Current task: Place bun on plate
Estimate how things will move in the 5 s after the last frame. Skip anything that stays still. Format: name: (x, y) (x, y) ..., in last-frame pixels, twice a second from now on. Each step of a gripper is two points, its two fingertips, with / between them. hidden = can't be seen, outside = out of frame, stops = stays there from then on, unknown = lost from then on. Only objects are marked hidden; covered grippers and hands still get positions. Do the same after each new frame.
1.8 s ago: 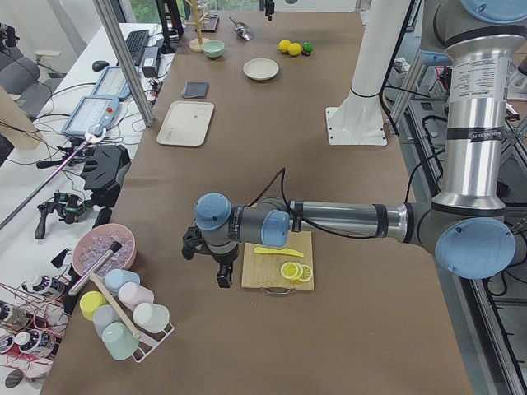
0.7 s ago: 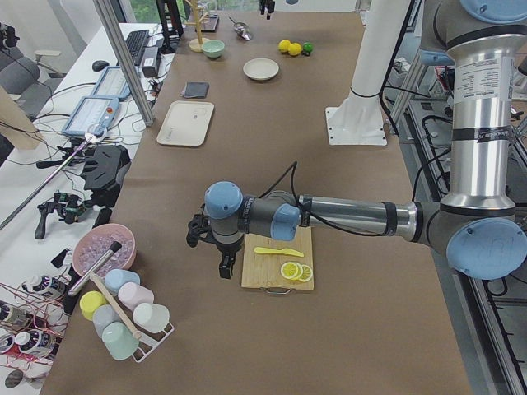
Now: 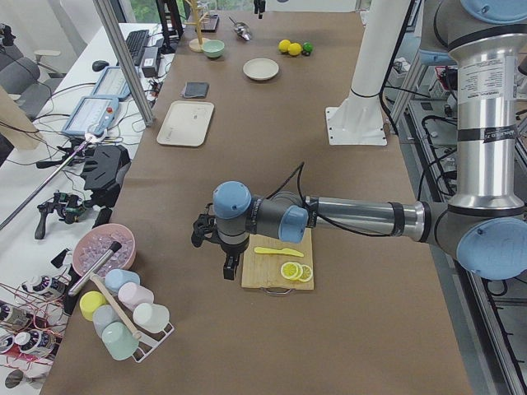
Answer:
round cream plate: (261, 69) (261, 69) (261, 69) (261, 69) (261, 69) (261, 69) (261, 70) (262, 70) (264, 72) (267, 89) (270, 106)
left gripper: (229, 279)/(230, 274) (232, 281)/(233, 276) (233, 284)/(234, 279) (232, 284)/(233, 280) (231, 284)/(232, 279) (231, 283)/(232, 278) (230, 281)/(231, 276) (228, 280)/(229, 275) (228, 276)/(228, 271) (241, 253)/(241, 248) (254, 230)/(254, 224)
right gripper: (260, 18)/(256, 14) (258, 22)/(255, 17) (256, 18)/(252, 13) (257, 27)/(254, 22) (261, 45)/(259, 40) (261, 52)/(259, 47) (261, 56)/(259, 52) (260, 59)/(259, 56) (261, 63)/(260, 61) (265, 79)/(264, 76) (269, 94)/(269, 91)

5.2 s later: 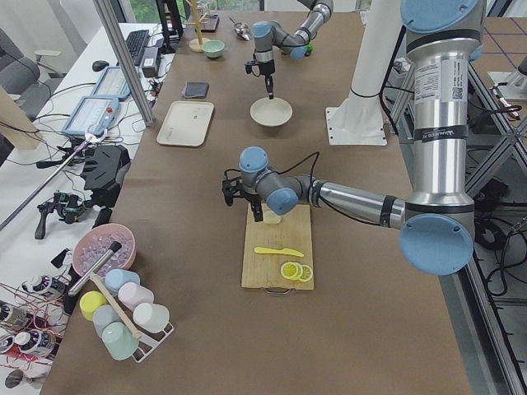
small pale bun: (272, 217) (272, 217) (271, 216) (268, 207) (265, 198) (257, 178) (262, 154) (270, 130) (273, 122) stops
left gripper: (259, 221)/(259, 216) (267, 224)/(266, 216) (274, 226)/(272, 215) (271, 215)/(270, 205) (268, 204)/(267, 195) (260, 183)/(259, 175) (264, 159)/(264, 151) (271, 135)/(273, 128) (269, 126)/(271, 120) (262, 126)/(264, 121) (241, 158)/(244, 154)
right gripper: (271, 100)/(270, 97) (271, 104)/(271, 101) (271, 107)/(270, 104) (263, 99)/(264, 95) (255, 91)/(258, 86) (249, 81)/(251, 77) (247, 71)/(249, 67) (246, 60)/(248, 56) (245, 55)/(246, 51) (243, 52)/(245, 48) (244, 39)/(246, 35)

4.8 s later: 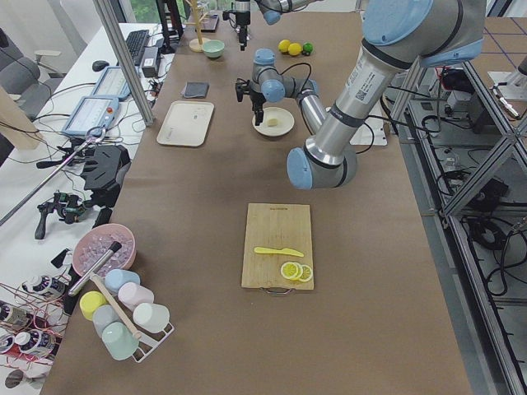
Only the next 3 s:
left gripper: (258, 126)/(260, 121) (220, 196)/(225, 194) (202, 256)/(209, 255) (215, 288)/(221, 285) (217, 288)/(222, 284) stops
right gripper: (242, 51)/(245, 47) (246, 25)/(247, 22) (249, 9)/(249, 6) outside outside outside outside

